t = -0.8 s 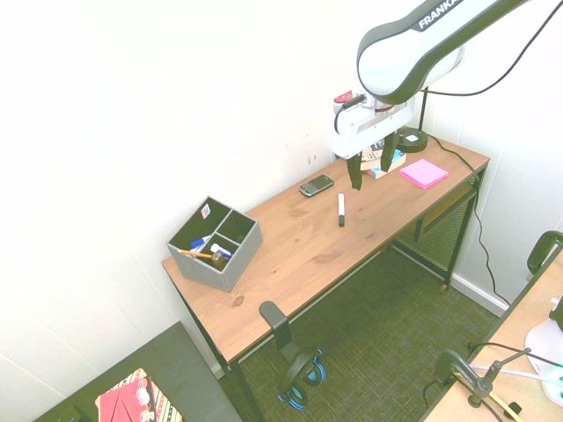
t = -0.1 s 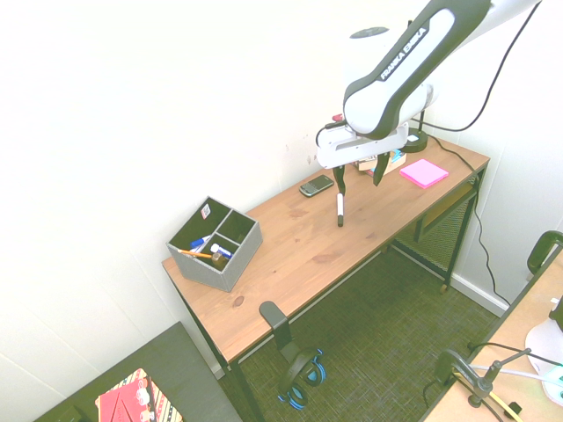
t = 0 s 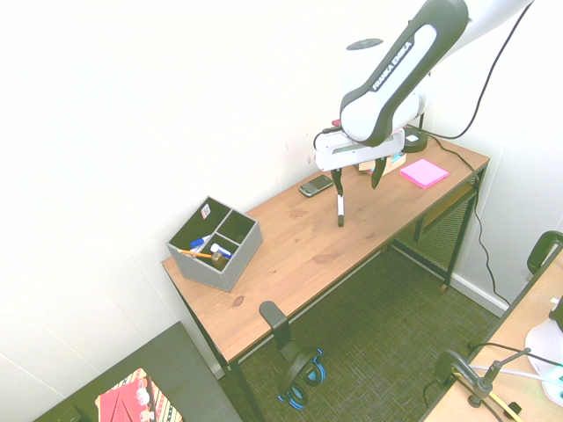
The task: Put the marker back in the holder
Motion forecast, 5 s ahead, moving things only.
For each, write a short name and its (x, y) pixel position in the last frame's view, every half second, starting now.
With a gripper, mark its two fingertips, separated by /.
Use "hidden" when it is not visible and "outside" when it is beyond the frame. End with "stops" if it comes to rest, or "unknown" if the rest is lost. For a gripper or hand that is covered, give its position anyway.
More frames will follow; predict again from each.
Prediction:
white marker with black cap: (340, 210) (340, 210) (340, 210) (333, 210) (325, 210) (268, 201) (229, 213) (229, 224) (240, 231) (241, 241) (240, 243)
robot gripper with black fingers: (340, 196)/(373, 189) (328, 210)/(358, 206) (328, 215)/(349, 213) (324, 214)/(339, 212) (320, 212)/(329, 211) (263, 199)/(270, 202) (224, 211)/(232, 215) (224, 221)/(232, 225) (235, 228)/(243, 231) (235, 228)/(251, 235) (278, 203)/(305, 205)

